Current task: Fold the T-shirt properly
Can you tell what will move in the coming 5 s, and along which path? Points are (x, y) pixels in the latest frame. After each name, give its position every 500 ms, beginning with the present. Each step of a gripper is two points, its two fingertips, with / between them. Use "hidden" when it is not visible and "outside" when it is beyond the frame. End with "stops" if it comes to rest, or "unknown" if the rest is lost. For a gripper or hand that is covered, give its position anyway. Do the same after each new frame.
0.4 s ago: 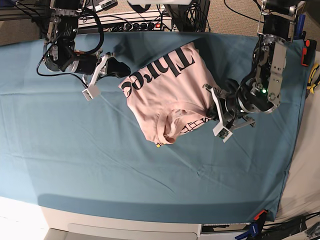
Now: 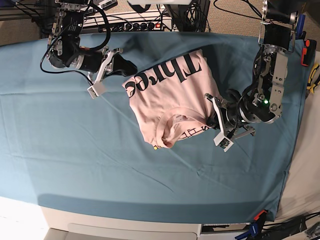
pink T-shirt with black lettering: (173, 97) (174, 98) (175, 98) (176, 101) (182, 103) (189, 103) stops
robot's left gripper: (210, 127)/(209, 126) (210, 127)/(208, 126) (210, 127)/(208, 125) (211, 133)/(209, 132) (212, 139)/(210, 137) (215, 140)/(213, 139) (230, 152)/(223, 148) (236, 152)/(229, 147) (241, 151)/(234, 147) (258, 152)/(250, 147) (279, 85)/(271, 81)
robot's right gripper: (135, 67)/(135, 67) (127, 75)/(118, 78) (141, 75)/(135, 77) (140, 71)/(139, 72) (152, 66)/(151, 66) (162, 62)/(160, 63) (150, 68)/(146, 71) (151, 68)/(147, 70) (143, 68)/(139, 71) (68, 83)/(63, 85) (39, 65)/(34, 66)

